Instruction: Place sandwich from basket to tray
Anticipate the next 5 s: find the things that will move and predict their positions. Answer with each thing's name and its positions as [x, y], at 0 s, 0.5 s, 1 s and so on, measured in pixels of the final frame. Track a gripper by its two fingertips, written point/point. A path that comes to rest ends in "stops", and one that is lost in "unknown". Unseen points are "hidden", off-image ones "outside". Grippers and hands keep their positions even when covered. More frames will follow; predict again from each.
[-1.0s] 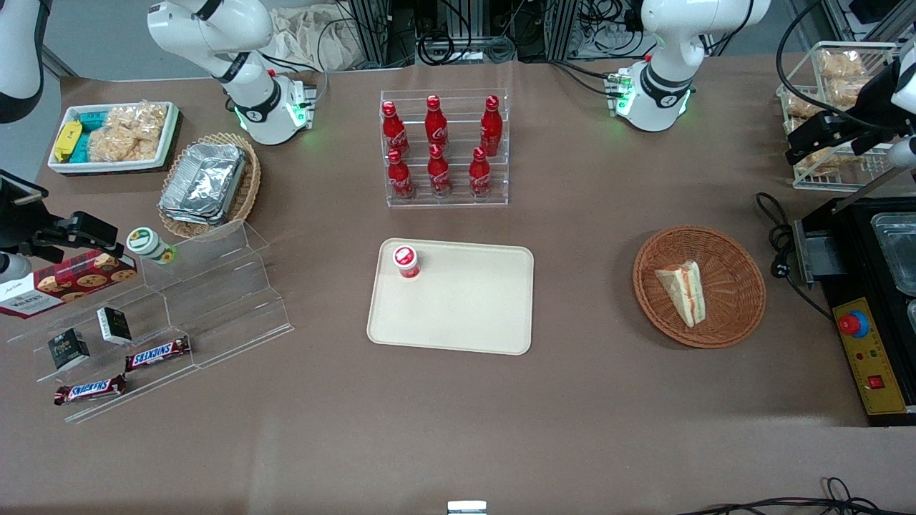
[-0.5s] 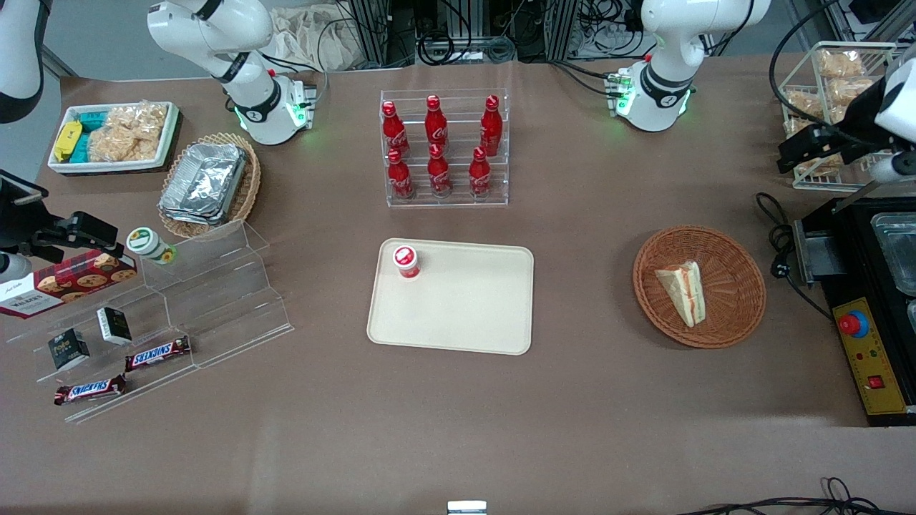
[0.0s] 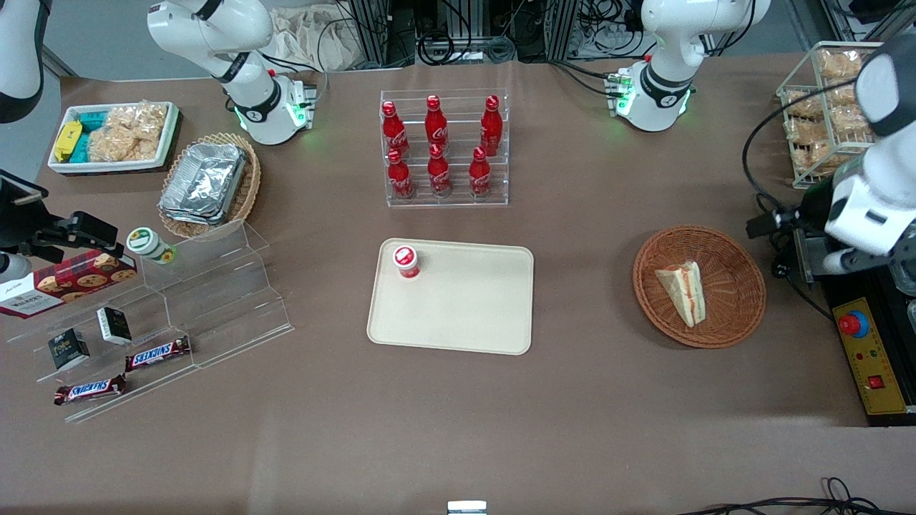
wrapped triangular sandwich: [683, 292] [683, 292] [683, 293] [683, 297] [693, 298] [717, 278] [672, 239] [572, 259] [514, 292] [504, 294] [499, 295]
gripper: [753, 240]/[802, 228] [704, 288]/[743, 274] [673, 294]/[709, 281] [670, 292]/[695, 283] [687, 297]/[699, 293] [713, 265]/[728, 262] [662, 206]/[676, 203] [544, 220]/[556, 218] [503, 281]/[512, 279] [490, 290]/[499, 288] [482, 293]/[508, 286]

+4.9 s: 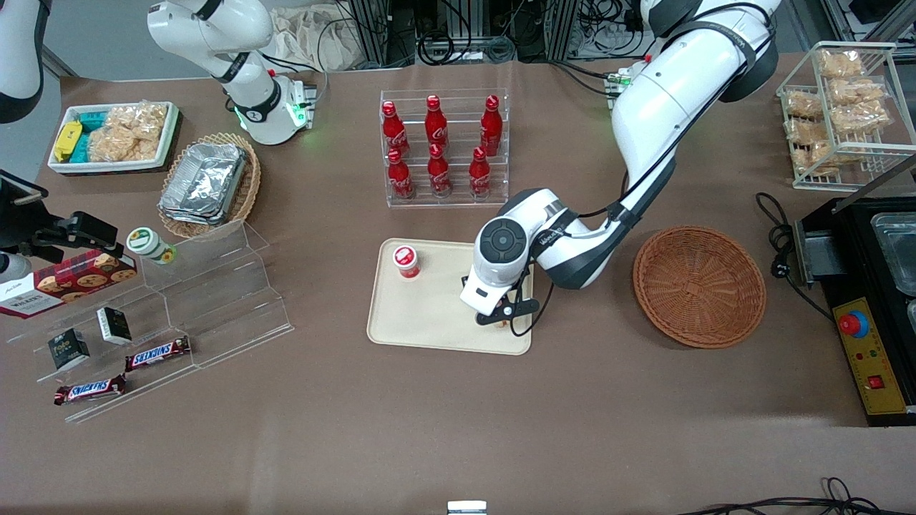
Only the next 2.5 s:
gripper: [485, 292]/[506, 287] [481, 304]/[518, 287] [578, 296]/[618, 265] [682, 280]/[728, 254] [767, 258]/[821, 244] [789, 222]/[846, 212]

